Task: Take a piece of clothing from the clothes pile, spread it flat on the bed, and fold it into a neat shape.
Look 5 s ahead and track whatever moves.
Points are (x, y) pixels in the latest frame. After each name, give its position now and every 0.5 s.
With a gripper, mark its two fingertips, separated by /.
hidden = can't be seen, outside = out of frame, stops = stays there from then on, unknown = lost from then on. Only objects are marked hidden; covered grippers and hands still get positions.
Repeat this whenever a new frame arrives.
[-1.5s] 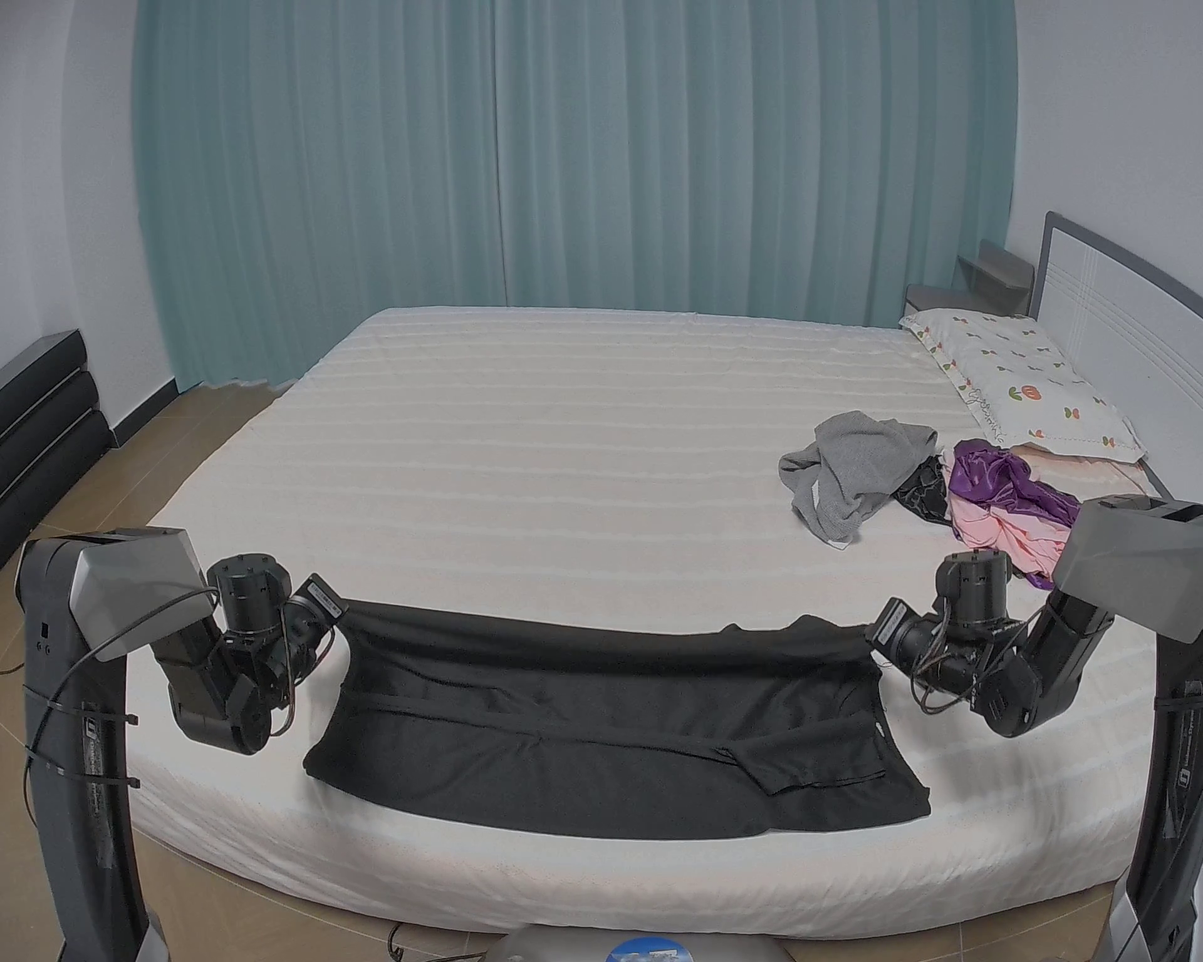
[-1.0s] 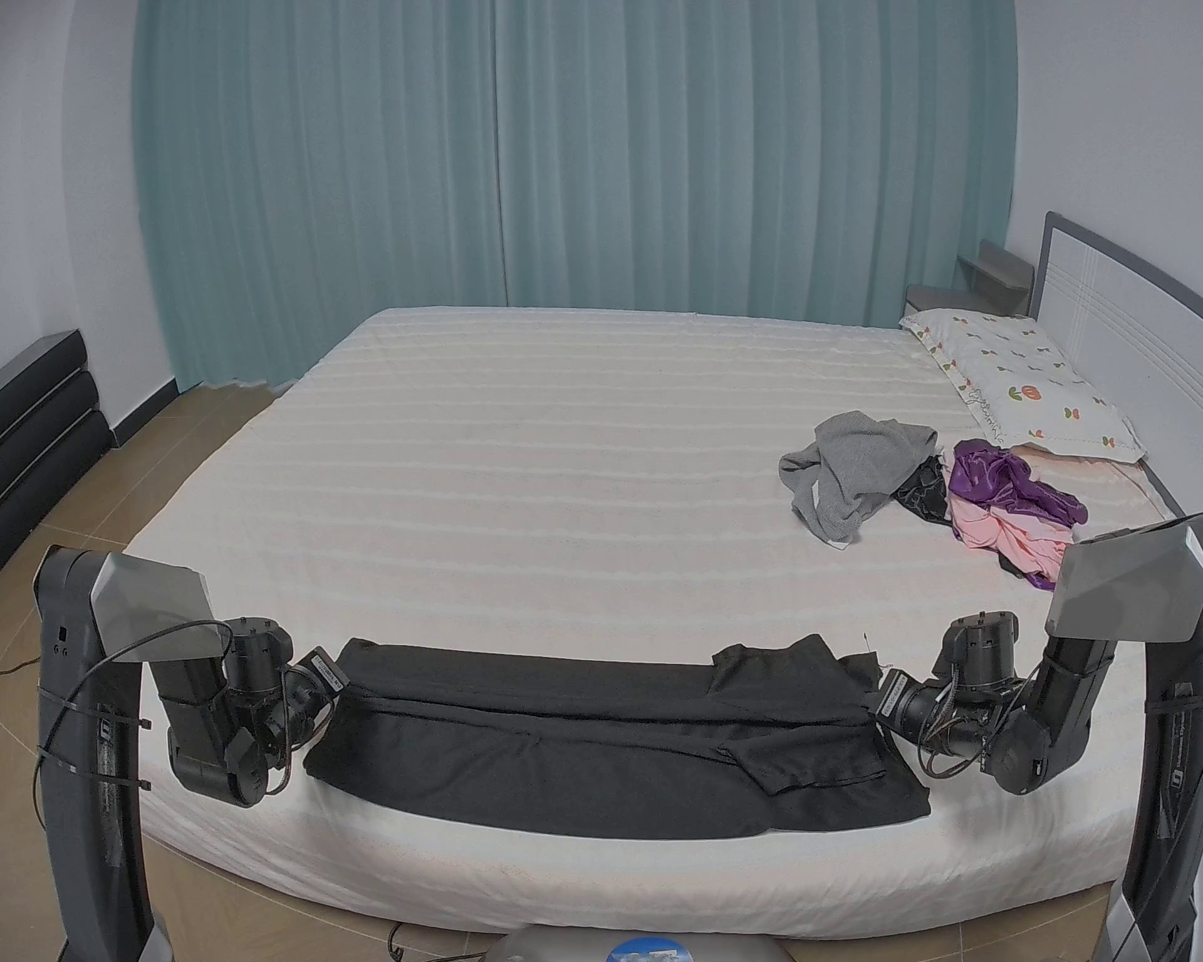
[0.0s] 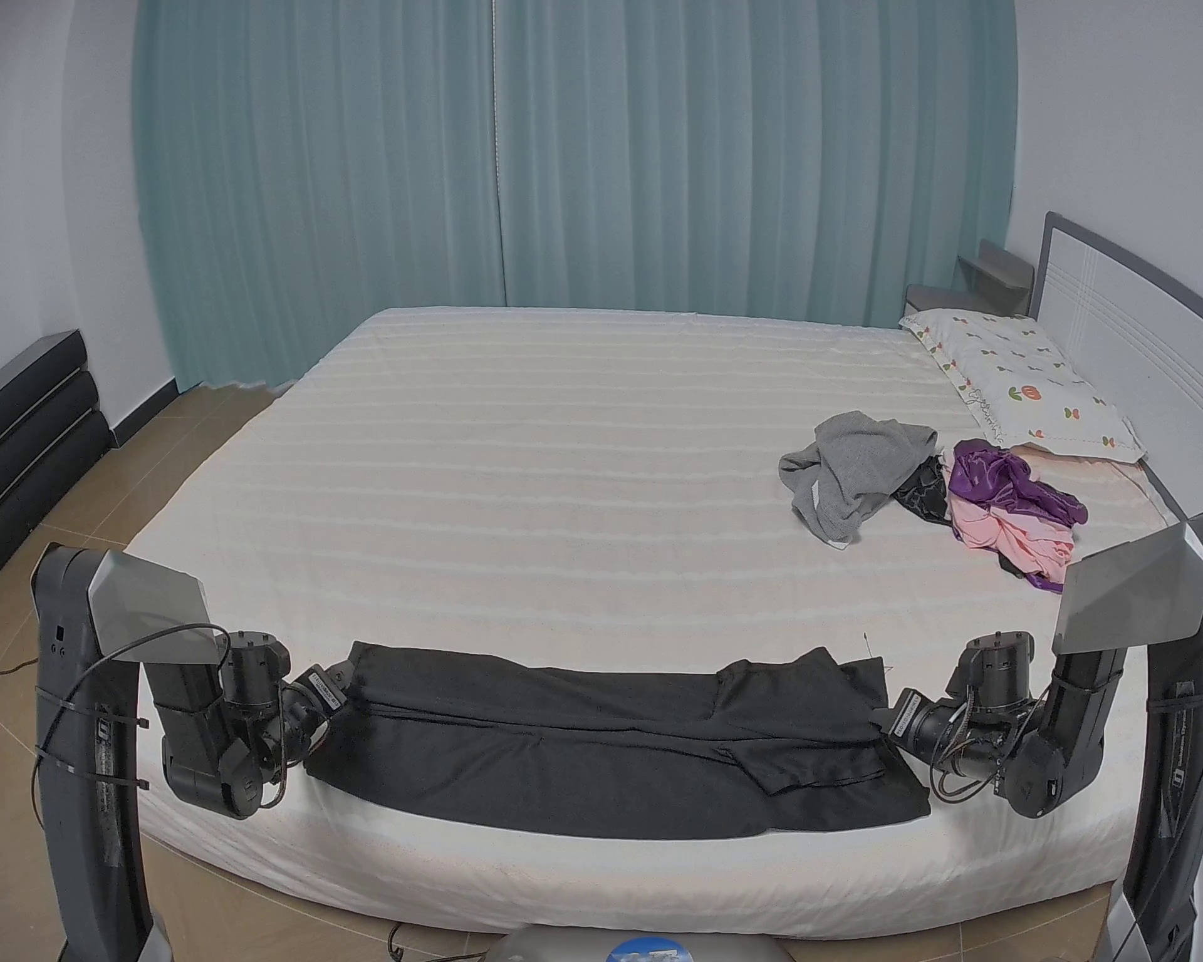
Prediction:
robot's left gripper: (300, 705)/(347, 668) (287, 710)/(337, 663) (312, 728)/(371, 702) (310, 747)/(371, 726) (320, 772)/(323, 771) (307, 777)/(311, 775) (301, 769)/(305, 768) stops
robot's right gripper: (876, 716)/(887, 723) (868, 686)/(919, 729) (873, 724)/(921, 764) (869, 734)/(918, 773) (869, 738)/(918, 776) (870, 741)/(919, 780) (875, 760)/(926, 796) (877, 783)/(933, 812) (909, 809)/(913, 810) (923, 804)/(927, 805) (926, 807)/(930, 808)

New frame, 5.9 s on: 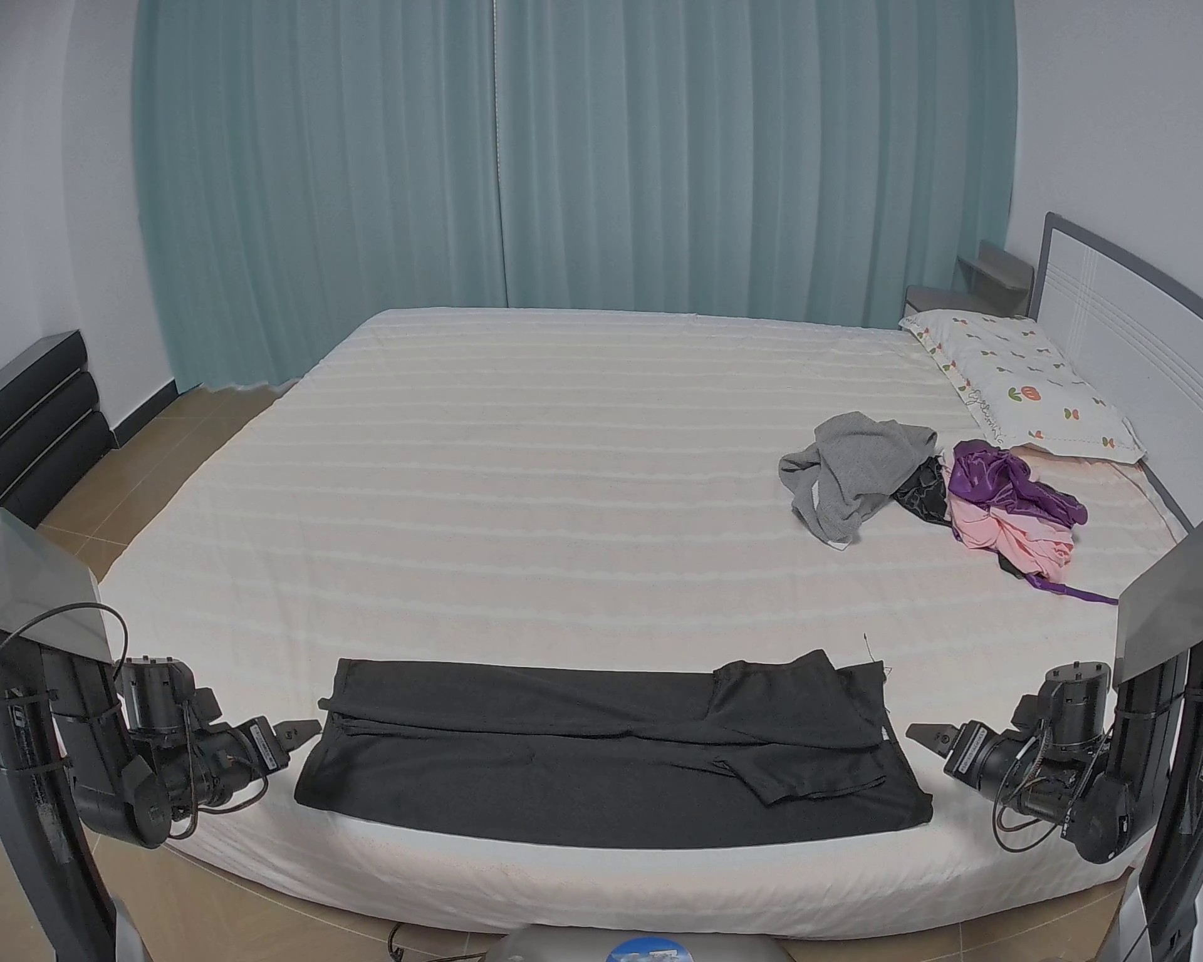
black garment: (615, 753) (615, 753) (615, 753) (615, 753) (614, 747) (613, 741) (604, 734) (590, 726) (575, 719) (542, 717) (497, 719)
robot's left gripper: (260, 754)/(318, 728) (288, 695)/(339, 658) (317, 700)/(375, 681) (328, 713)/(387, 697) (357, 710)/(361, 709) (357, 709)/(361, 708) (358, 706)/(362, 705) (364, 693)/(368, 691) (365, 671)/(369, 669) (401, 659)/(406, 657) (472, 643)/(477, 641)
robot's right gripper: (912, 732)/(964, 765) (905, 719)/(950, 759) (902, 728)/(945, 768) (900, 732)/(943, 772) (899, 735)/(941, 776) (919, 702)/(947, 756) (924, 688)/(946, 747) (922, 691)/(944, 750) stops

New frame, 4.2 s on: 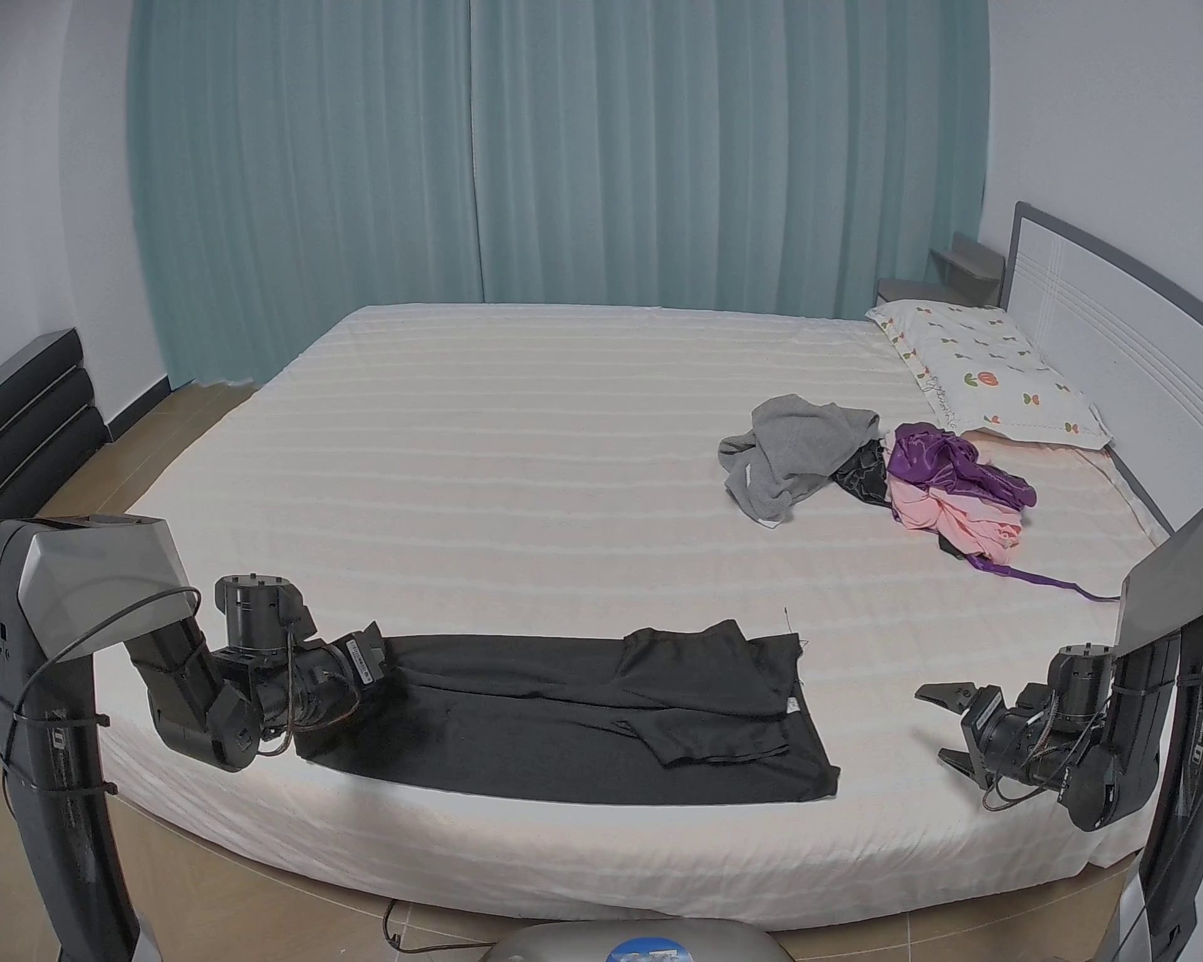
black garment: (570, 716) (524, 718) (479, 720) (455, 729) (455, 731) (455, 731) (464, 732) (510, 733) (594, 732) (685, 729) (715, 733)
robot's left gripper: (375, 659)/(379, 657) (428, 647)/(433, 646) (492, 638)/(498, 637) (484, 663)/(534, 647) (468, 649)/(543, 608) (440, 660)/(509, 610) (398, 686)/(442, 616) (387, 713)/(430, 647) stops
robot's right gripper: (921, 693)/(943, 752) (919, 696)/(942, 754) (918, 697)/(942, 755) (917, 700)/(942, 756) (915, 701)/(940, 757) (915, 702)/(940, 758) (914, 703)/(940, 758) (905, 707)/(934, 759) (832, 715)/(882, 751) (739, 734)/(815, 745) (737, 731)/(822, 733)

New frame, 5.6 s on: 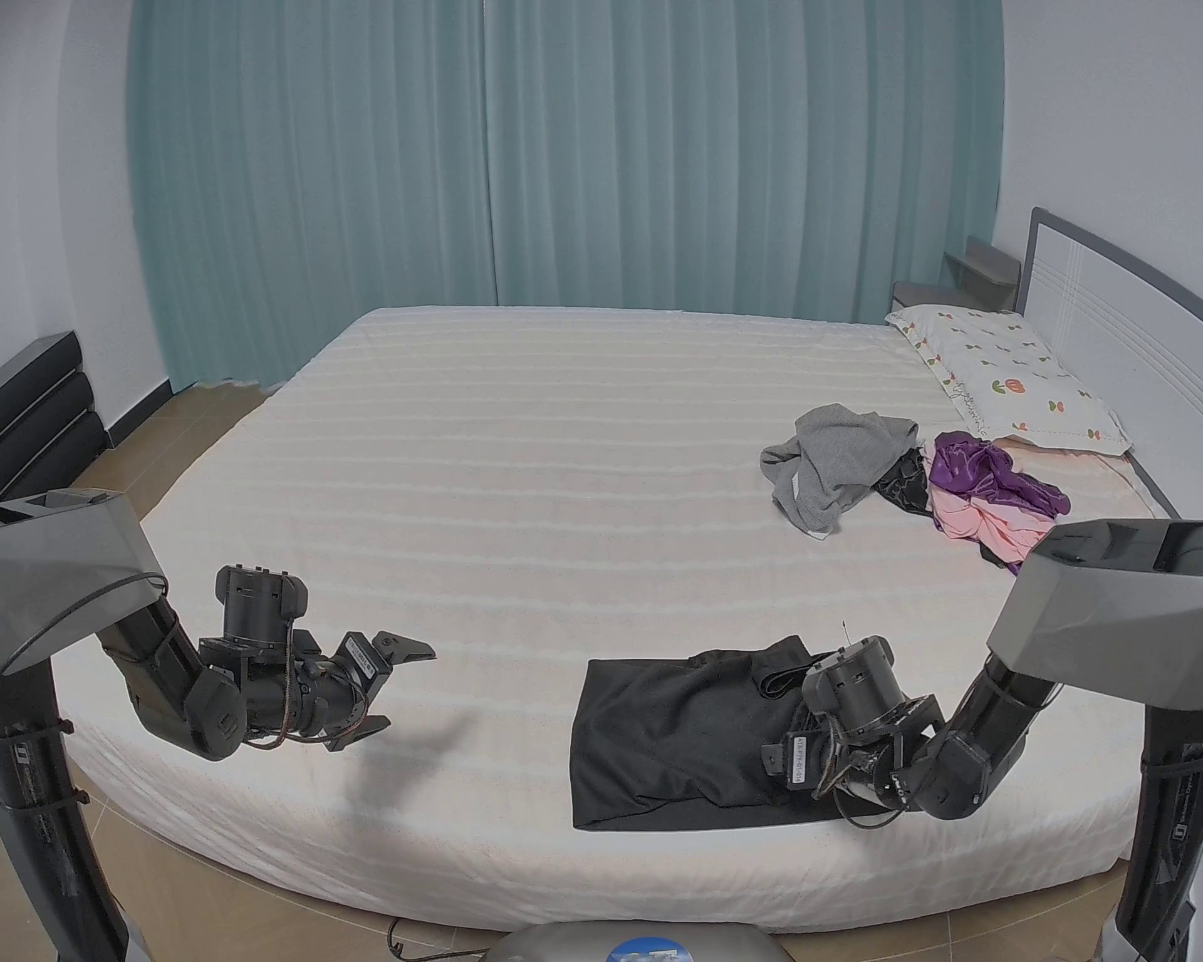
robot's right gripper: (773, 748)/(859, 741) (862, 751)/(940, 750) (820, 748)/(890, 751) (807, 767)/(863, 768) (854, 776)/(858, 776) (889, 778)/(893, 779) (838, 714)/(904, 719) (766, 676)/(831, 703) (751, 672)/(818, 700) (816, 664)/(820, 666) (843, 646)/(847, 647)

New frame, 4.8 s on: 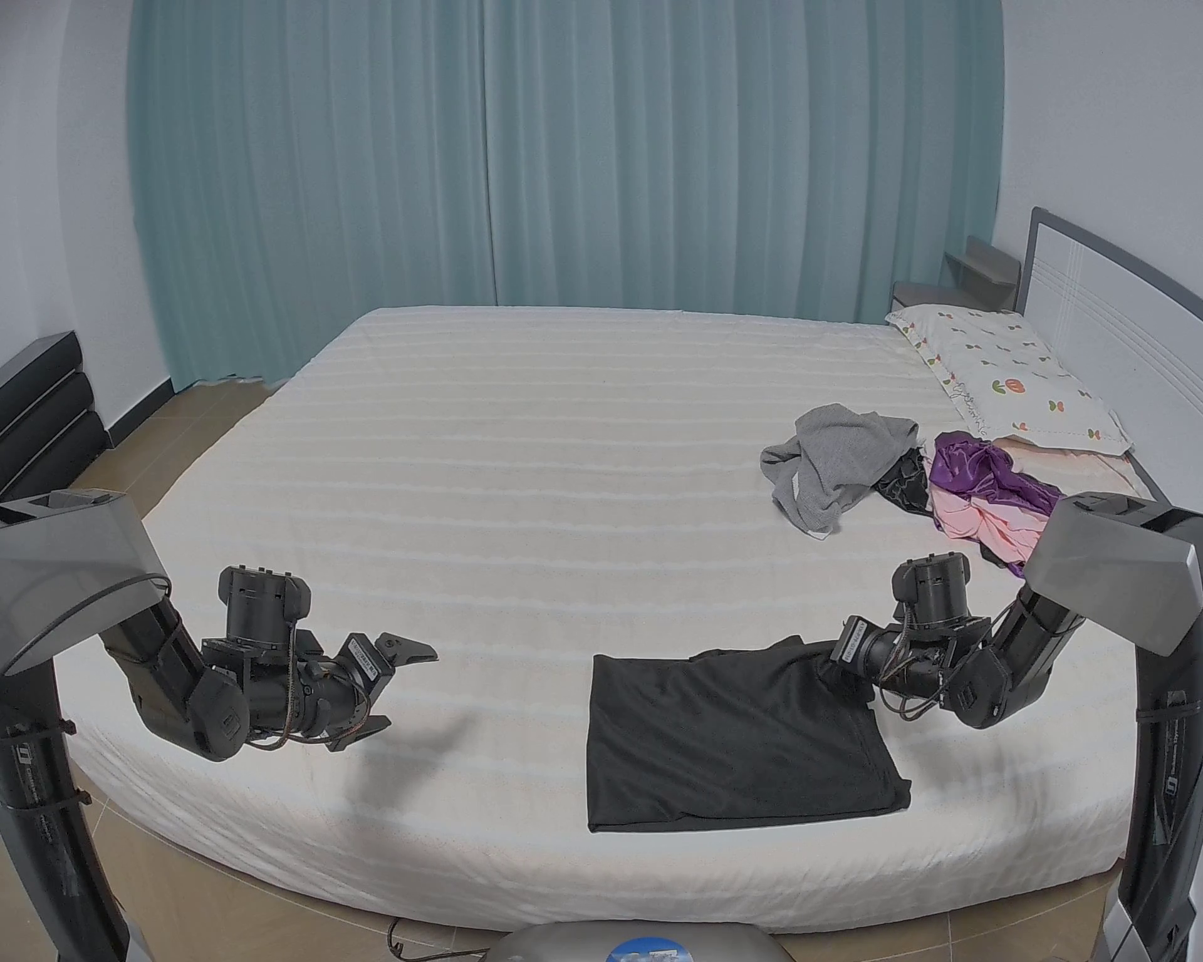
black garment: (741, 738) (741, 738) (741, 738) (741, 738) (703, 740) (692, 748) (655, 753) (639, 758) stops
robot's left gripper: (388, 721)/(433, 657) (389, 720)/(434, 657) (389, 721)/(434, 658) (389, 718)/(434, 655) (387, 715)/(435, 652) (417, 728)/(471, 669) (419, 743)/(477, 686) (440, 693)/(505, 650) (473, 685)/(541, 651) (503, 667)/(506, 664) (494, 663)/(498, 661)
robot's right gripper: (840, 651)/(843, 653) (850, 644)/(854, 646) (824, 637)/(877, 675) (829, 673)/(884, 698) (827, 669)/(880, 694) (818, 668)/(869, 699) (811, 669)/(862, 700) (800, 674)/(852, 707) (795, 671)/(849, 704) (765, 645)/(822, 676) (722, 646)/(784, 673)

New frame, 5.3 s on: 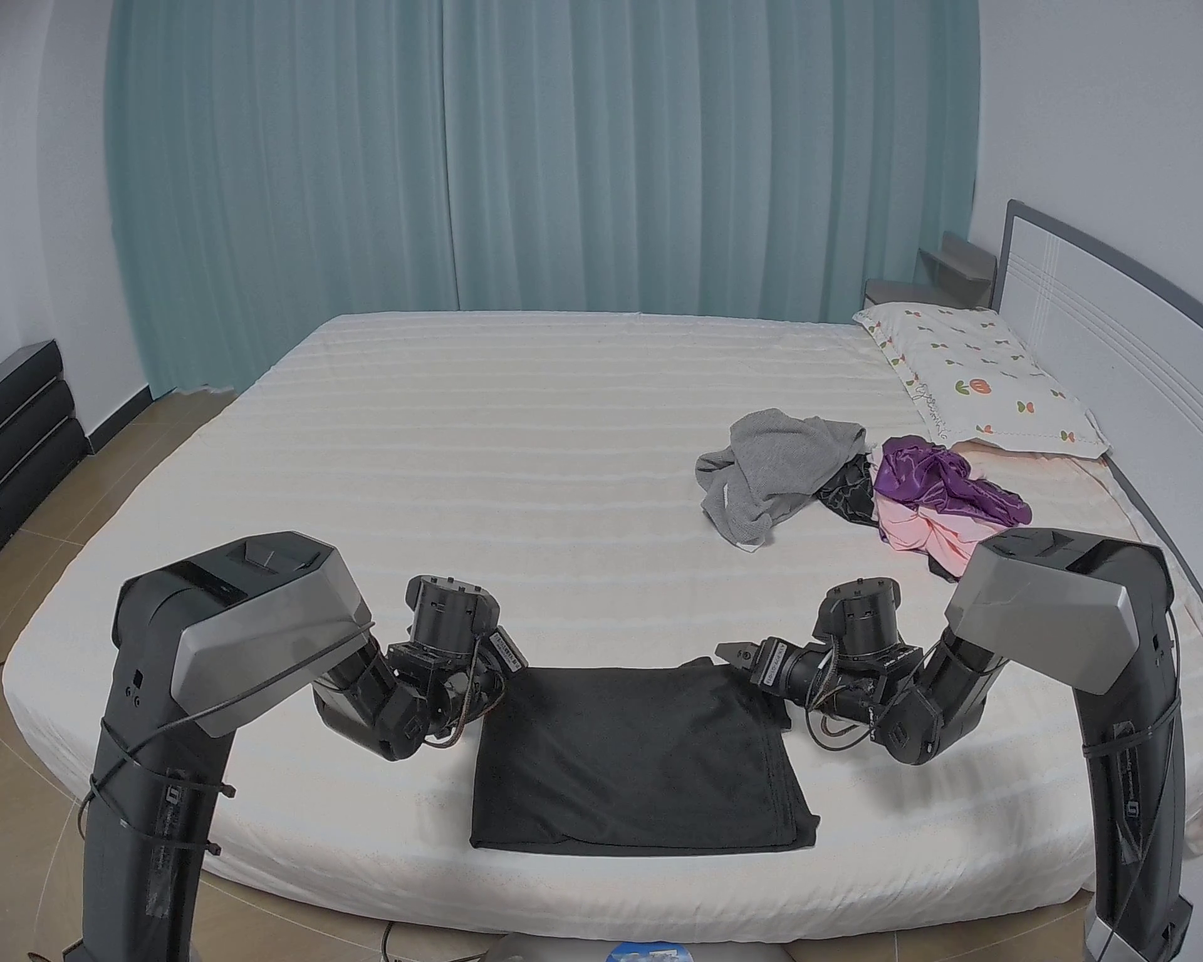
black garment: (639, 759) (639, 758) (639, 756) (639, 759) (639, 759) (639, 740) stops
robot's left gripper: (494, 662)/(498, 659) (494, 662)/(498, 660) (495, 663)/(499, 661) (464, 683)/(526, 637) (436, 731)/(494, 674) stops
robot's right gripper: (723, 650)/(784, 676) (763, 661)/(767, 662) (768, 657)/(772, 659) (751, 650)/(810, 679) (778, 736)/(837, 757) (748, 774)/(809, 787) (733, 760)/(793, 774) (756, 775)/(774, 779) (783, 782)/(786, 783) (768, 774)/(813, 782) (738, 661)/(795, 683)

